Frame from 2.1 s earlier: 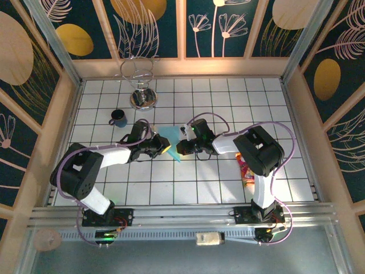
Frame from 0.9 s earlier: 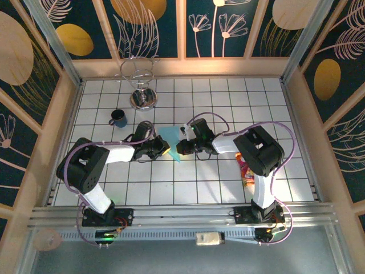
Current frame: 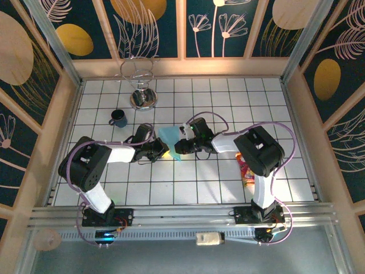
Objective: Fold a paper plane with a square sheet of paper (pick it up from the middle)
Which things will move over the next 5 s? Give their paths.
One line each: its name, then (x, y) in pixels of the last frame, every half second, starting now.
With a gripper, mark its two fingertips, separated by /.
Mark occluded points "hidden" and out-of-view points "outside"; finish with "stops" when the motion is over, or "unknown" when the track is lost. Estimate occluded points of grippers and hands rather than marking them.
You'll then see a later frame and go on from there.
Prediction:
robot's left gripper: (168, 151)/(168, 151) (168, 151)/(168, 150) (168, 151)/(168, 150) (168, 151)/(169, 150) (168, 151)/(169, 150) (170, 146)/(172, 144) (171, 146)/(173, 144) (168, 144)/(170, 143) (155, 136)/(157, 135) (166, 139)/(167, 138) (167, 144)/(167, 144)

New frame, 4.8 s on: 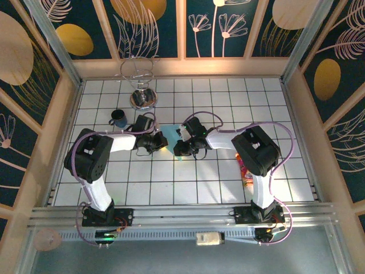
robot's left gripper: (167, 145)/(167, 145) (166, 143)/(166, 143) (166, 142)/(166, 142) (166, 142)/(166, 142) (164, 136)/(169, 133) (156, 141)/(161, 136) (160, 142)/(164, 138) (161, 141)/(165, 138) (165, 139)/(168, 136) (167, 136)/(170, 134) (167, 136)/(167, 136)
robot's right gripper: (175, 154)/(176, 154) (172, 148)/(172, 148) (172, 151)/(173, 151) (180, 159)/(181, 159) (178, 146)/(180, 146) (174, 144)/(178, 145) stops

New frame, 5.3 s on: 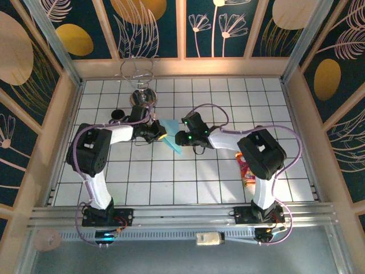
light blue paper: (171, 134) (169, 133) (169, 133) (169, 134) (169, 137) (169, 140) (169, 141) stops
robot's left gripper: (166, 134)/(166, 134) (163, 131)/(163, 131) (164, 131)/(164, 131) (164, 132)/(164, 132) (158, 125)/(164, 120) (153, 131)/(159, 125) (158, 138)/(162, 133) (156, 139)/(160, 133) (164, 145)/(168, 141) stops
robot's right gripper: (177, 140)/(182, 139) (166, 141)/(172, 139) (169, 143)/(174, 142) (172, 142)/(174, 141) (175, 146)/(175, 146) (175, 148)/(175, 148) (174, 150)/(174, 150) (174, 152)/(174, 152) stops

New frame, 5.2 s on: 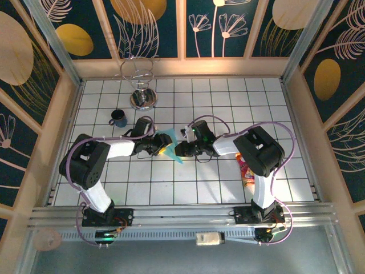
robot's left gripper: (165, 148)/(171, 143) (165, 148)/(171, 143) (165, 143)/(172, 138) (170, 135)/(173, 133) (174, 141)/(176, 139) (175, 140)/(177, 138) (175, 139)/(177, 137) (175, 139)/(177, 137) (178, 138)/(180, 135) stops
robot's right gripper: (174, 153)/(176, 153) (176, 153)/(177, 153) (178, 153)/(178, 153) (179, 153)/(179, 153) (179, 153)/(179, 153) (178, 153)/(179, 154) (179, 153)/(179, 153) (181, 153)/(181, 153) (181, 153)/(181, 153) (180, 151)/(182, 152) (182, 147)/(185, 149)

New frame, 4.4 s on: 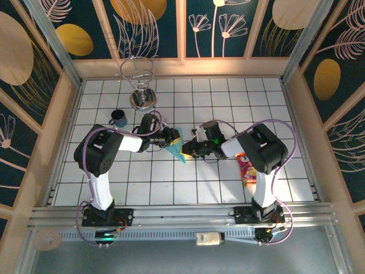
robot's left gripper: (179, 138)/(181, 136) (179, 137)/(181, 135) (179, 138)/(181, 136) (179, 138)/(181, 136) (179, 138)/(181, 136) (179, 139)/(181, 136) (180, 138)/(182, 136) (179, 134)/(182, 132) (172, 134)/(174, 133) (179, 138)/(180, 137) (179, 140)/(180, 139)

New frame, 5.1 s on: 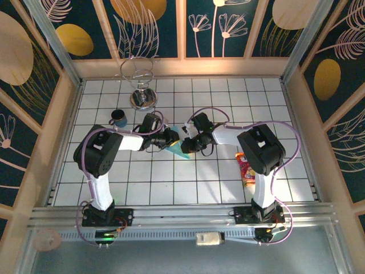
robot's right gripper: (182, 151)/(184, 150) (182, 151)/(184, 151) (180, 144)/(183, 144) (179, 152)/(181, 152) (181, 155)/(183, 155) (181, 155)/(183, 155) (185, 159)/(187, 159) (180, 146)/(181, 146) (183, 151)/(183, 151) (189, 159)/(189, 159) (182, 146)/(182, 146)

